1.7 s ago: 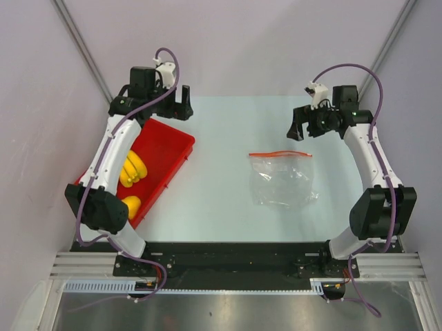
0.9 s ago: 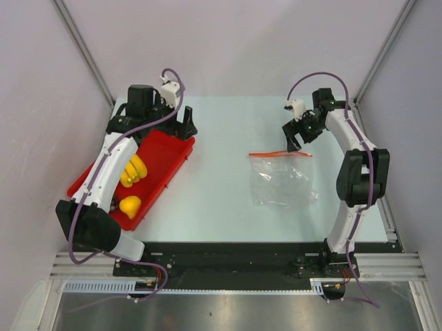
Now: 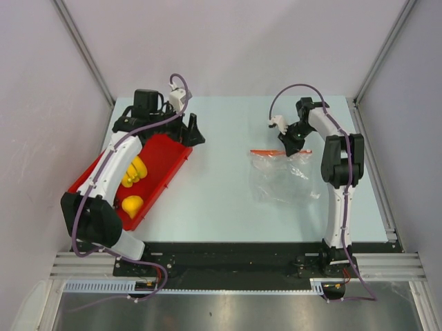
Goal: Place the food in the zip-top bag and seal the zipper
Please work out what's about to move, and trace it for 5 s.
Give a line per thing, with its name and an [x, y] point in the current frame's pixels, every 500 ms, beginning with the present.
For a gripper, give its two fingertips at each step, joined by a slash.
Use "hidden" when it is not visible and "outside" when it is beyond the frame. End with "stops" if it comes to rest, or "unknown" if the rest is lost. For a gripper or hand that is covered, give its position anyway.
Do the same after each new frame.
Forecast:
clear zip-top bag with orange zipper: [283, 177] [260, 173] [245, 172] [233, 165] [219, 149] [218, 150] [225, 155] [235, 155] [239, 162] stops
robot's left gripper: [189, 130]/[204, 140] [190, 129]/[206, 135] [218, 142]/[229, 149] [230, 155]/[231, 156] [215, 137]/[215, 137] [229, 147]/[229, 147] [239, 150]/[239, 150] [219, 140]/[219, 140] [210, 157]/[215, 158] [167, 142]/[185, 148] [129, 164]/[145, 178]
robot's right gripper: [287, 155]/[287, 155] [273, 137]/[273, 137] [250, 150]/[250, 150] [244, 153]/[244, 153] [253, 140]/[262, 118] [253, 139]/[268, 137] [249, 147]/[258, 151] [263, 146]/[263, 146] [263, 156]/[263, 156] [257, 158]/[257, 158] [254, 156]/[254, 156]

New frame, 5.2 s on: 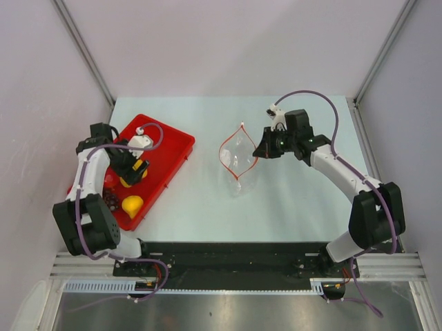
bunch of yellow bananas: [130, 168] [147, 151] [165, 134] [227, 148] [227, 154] [228, 152] [233, 153] [243, 164] [252, 170] [250, 168] [236, 168]
robot's left gripper: [127, 167]/[140, 181] [131, 175]/[132, 177] [162, 144]/[162, 144] [217, 155]/[217, 155] [220, 161]/[220, 161] [221, 161]/[221, 161] [226, 169]/[226, 169] [224, 149]/[234, 171] [195, 153]/[212, 164] [218, 164]/[224, 167] [216, 161]/[216, 161]
robot's right gripper: [253, 154]/[253, 154] [252, 152]/[252, 152] [252, 152]/[252, 152] [247, 148]/[247, 148] [241, 148]/[241, 148] [239, 154]/[239, 154] [240, 152]/[240, 152] [243, 153]/[243, 153] [250, 150]/[250, 150] [249, 150]/[249, 150] [253, 147]/[253, 147]

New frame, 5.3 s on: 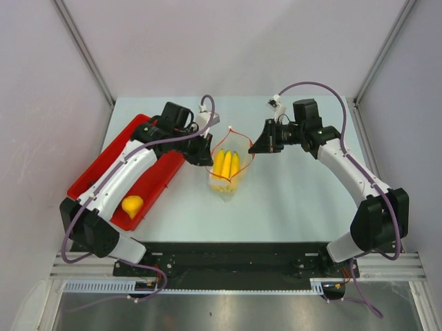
bunch of dark purple grapes: [104, 197] [104, 197] [104, 197] [104, 196] [106, 194] [117, 182] [169, 131] [220, 137] [223, 143] [223, 151] [223, 161]
red apple: hidden [113, 181] [113, 181] [113, 180] [116, 172] [125, 168] [126, 169] hidden hidden hidden hidden
yellow pear: [132, 205] [132, 205] [132, 205] [132, 205] [132, 205] [136, 204] [128, 206] [121, 210] stops
robot's left gripper: [211, 162]/[212, 163] [132, 154]/[154, 158] [96, 184]/[118, 178] [94, 198]/[114, 189] [105, 198]/[115, 193] [112, 179]/[112, 179] [169, 121]/[169, 121] [223, 128]/[223, 128] [227, 133]/[227, 133] [216, 135]/[234, 146] [130, 136]/[152, 138]
robot's right gripper: [249, 151]/[249, 151] [253, 154]/[253, 154] [255, 151]/[255, 151] [255, 149]/[255, 149] [257, 149]/[257, 149] [256, 149]/[256, 149] [244, 151]/[244, 151] [237, 148]/[237, 148] stops

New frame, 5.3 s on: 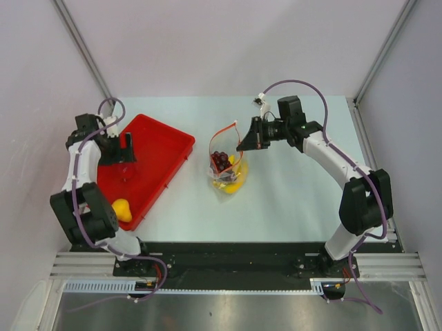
red apple: [126, 170] [127, 169] [182, 126] [225, 134] [222, 150] [220, 152] stops
yellow pear: [121, 210] [121, 210] [121, 210] [121, 210] [121, 210] [121, 211] [121, 211] [121, 211] [167, 151] [230, 137] [225, 153]
robot's left gripper: [114, 164]/[135, 161] [119, 169]/[138, 168] [172, 121]/[185, 127] [226, 131]/[237, 140] [208, 122]/[226, 134] [126, 175]/[146, 180] [108, 202]/[129, 210] [113, 208]/[131, 215] [149, 148]/[162, 156] [226, 130]/[236, 141] [218, 140]/[231, 157]

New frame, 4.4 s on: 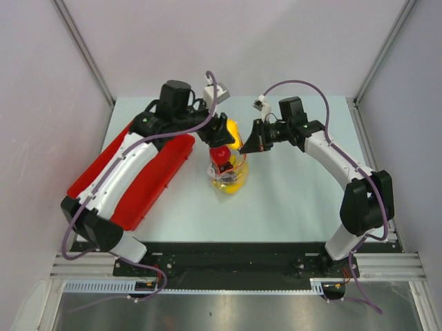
clear zip-top bag with orange zipper: [229, 163] [229, 163] [229, 163] [229, 163] [229, 163] [231, 157] [237, 167] [239, 171] [238, 171] [232, 171] [221, 176]
bunch of yellow bananas: [231, 174] [231, 174] [231, 175] [231, 175] [233, 176] [238, 168] [241, 180] [243, 186] [241, 186] [233, 187] [220, 191]
bunch of dark purple grapes: [224, 169] [224, 170] [224, 171] [224, 171] [226, 172] [229, 163] [236, 171] [239, 174] [237, 175] [229, 176] [220, 178]
red apple: [220, 152] [220, 154] [220, 153] [219, 152] [220, 153] [232, 151] [242, 161] [246, 163] [245, 165] [238, 167] [228, 176]
yellow pear: [231, 134] [226, 150] [226, 164] [226, 167] [226, 168] [219, 163] [225, 173] [230, 176] [227, 174] [218, 173] [205, 177]
robot's left gripper: [224, 127]/[234, 139] [221, 141]/[230, 154] [215, 142]/[220, 167] [218, 142]/[220, 162] [209, 132]/[221, 142] [238, 138]/[238, 138] [230, 153]/[236, 160] [234, 158]/[242, 167] [236, 156]/[242, 163] [234, 159]/[234, 159] [215, 173]/[215, 173]
robot's right gripper: [240, 152]/[240, 152] [241, 151]/[241, 151] [241, 151]/[241, 151] [242, 150]/[242, 150] [241, 151]/[241, 151] [233, 152]/[233, 152] [237, 159]/[237, 159] [239, 150]/[239, 150] [238, 149]/[238, 149] [250, 140]/[261, 139] [263, 176]/[270, 162]

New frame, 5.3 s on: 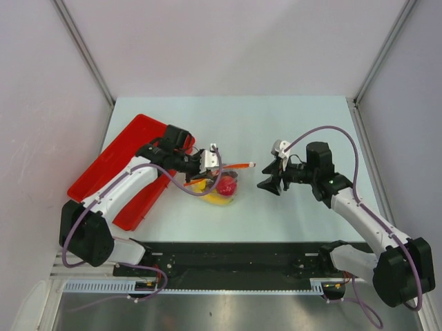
clear zip-top bag with orange zipper: [216, 183] [216, 183] [215, 182] [215, 183] [215, 183] [215, 184] [219, 184] [228, 183] [238, 182] [242, 188] [242, 190]
bunch of yellow bananas: [213, 194] [213, 194] [213, 195] [213, 195] [214, 195] [215, 196] [218, 197] [225, 196] [235, 196] [239, 200] [238, 209]
bunch of dark purple grapes: [220, 179] [221, 179] [222, 178] [221, 179] [221, 180] [221, 180] [224, 180] [230, 179] [242, 177] [246, 185] [238, 197]
red apple: [226, 185] [226, 187] [225, 186] [225, 188] [225, 189] [226, 190] [230, 190] [239, 189] [251, 188] [254, 193] [256, 195]
yellow pear: [200, 181] [200, 180] [200, 178] [200, 177] [201, 176] [202, 176] [205, 177] [212, 176] [223, 174] [224, 181] [227, 182]
robot's left gripper: [212, 177]/[212, 177] [210, 176]/[210, 176] [209, 174]/[209, 174] [223, 148]/[223, 166] [244, 161]/[243, 170] [242, 169]/[242, 169] [232, 166]/[232, 166] [209, 161]/[209, 161] [196, 158]/[196, 158] [199, 169]/[199, 169] [210, 158]/[210, 158]
robot's right gripper: [257, 185]/[261, 172] [247, 176]/[250, 167] [246, 170]/[246, 169] [244, 170]/[244, 170] [243, 172]/[243, 172] [243, 173]/[243, 173] [245, 172]/[245, 172] [257, 167]/[257, 167] [272, 162]/[272, 162] [270, 176]/[270, 176] [274, 168]/[274, 168]

